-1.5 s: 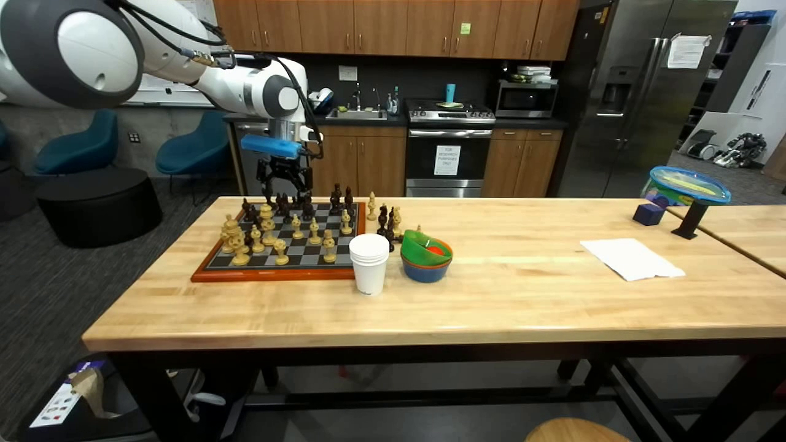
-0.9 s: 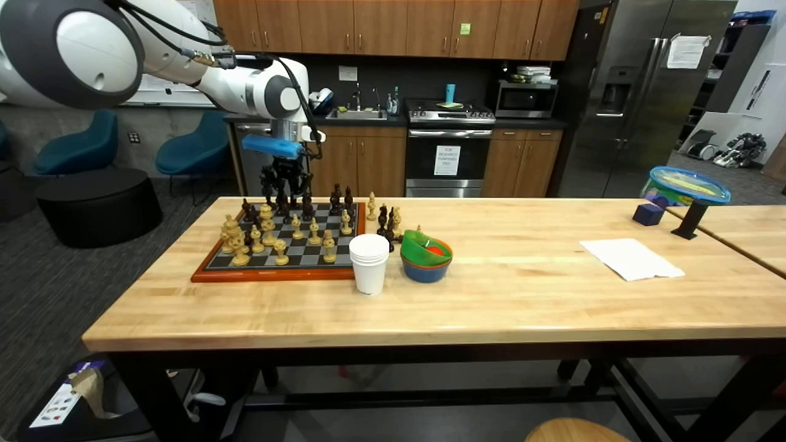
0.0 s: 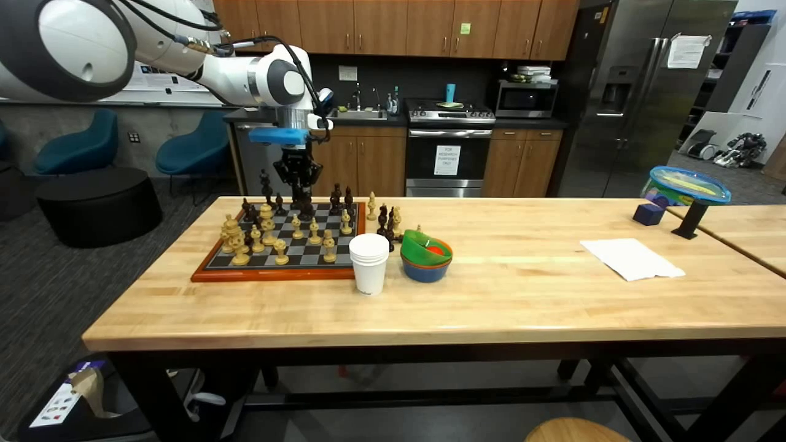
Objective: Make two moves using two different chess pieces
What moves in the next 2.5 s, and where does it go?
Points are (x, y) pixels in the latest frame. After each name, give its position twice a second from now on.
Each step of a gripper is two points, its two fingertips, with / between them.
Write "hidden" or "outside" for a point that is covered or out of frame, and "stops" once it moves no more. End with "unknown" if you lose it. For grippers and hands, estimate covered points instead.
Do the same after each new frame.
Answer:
black chess piece: (300, 199) (305, 200) (308, 205) stops
gripper: (303, 200)/(297, 199) (308, 203)/(302, 202) (312, 207)/(305, 206) (313, 212)/(306, 211) (318, 215)/(303, 212) (325, 204)/(297, 201)

